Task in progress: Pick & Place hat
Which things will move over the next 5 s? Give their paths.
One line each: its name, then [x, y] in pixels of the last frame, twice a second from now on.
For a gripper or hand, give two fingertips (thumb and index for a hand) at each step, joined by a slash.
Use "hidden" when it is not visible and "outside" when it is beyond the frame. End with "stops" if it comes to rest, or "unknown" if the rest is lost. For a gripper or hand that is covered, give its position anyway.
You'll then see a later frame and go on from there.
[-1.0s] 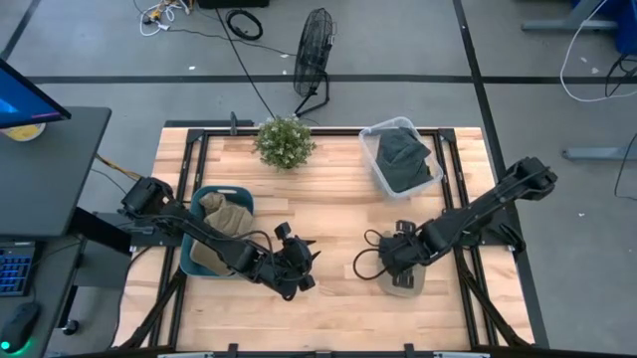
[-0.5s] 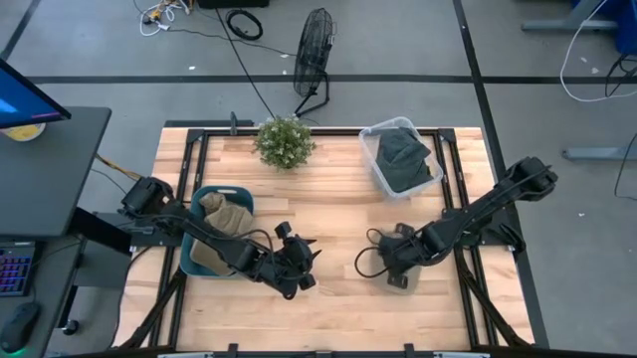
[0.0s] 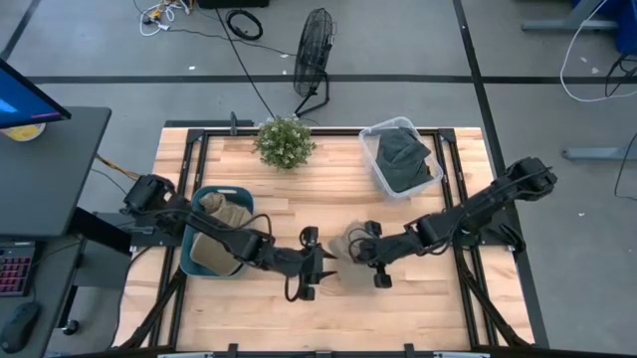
beige cap: [355, 256] [346, 249] [338, 243] [323, 236] [288, 227] [244, 226] [224, 230] [221, 236] stops
robot's left gripper: [337, 259]/[337, 272] [341, 245]/[340, 263] [334, 254]/[334, 261] [324, 252]/[324, 254] [290, 243]/[290, 245] [243, 237]/[243, 239] [212, 246]/[212, 247] [214, 257]/[214, 259] [217, 248]/[220, 256] [230, 235]/[233, 244] [228, 234]/[228, 235]
robot's right gripper: [355, 262]/[355, 262] [343, 261]/[343, 261] [340, 255]/[340, 254] [345, 262]/[343, 248] [348, 268]/[345, 253] stops

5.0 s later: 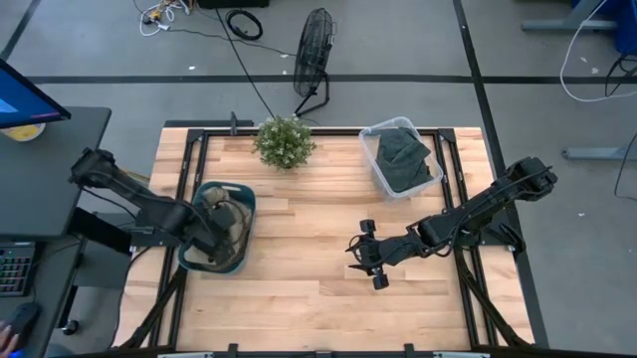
human hand: [0, 335]/[3, 323] [0, 331]/[3, 316] [0, 328]/[12, 312] [0, 327]/[11, 311] [0, 327]/[9, 311] [0, 326]/[8, 311] [0, 327]/[12, 312] stops
robot's left gripper: [228, 234]/[228, 235] [243, 213]/[243, 213] [225, 190]/[225, 191] [241, 205]/[241, 205] [240, 196]/[240, 196] [243, 203]/[243, 203] stops
robot's right gripper: [349, 266]/[346, 251] [353, 254]/[352, 239] [397, 207]/[398, 193] [407, 208]/[406, 196] [414, 206]/[414, 193] [402, 216]/[402, 204] stops

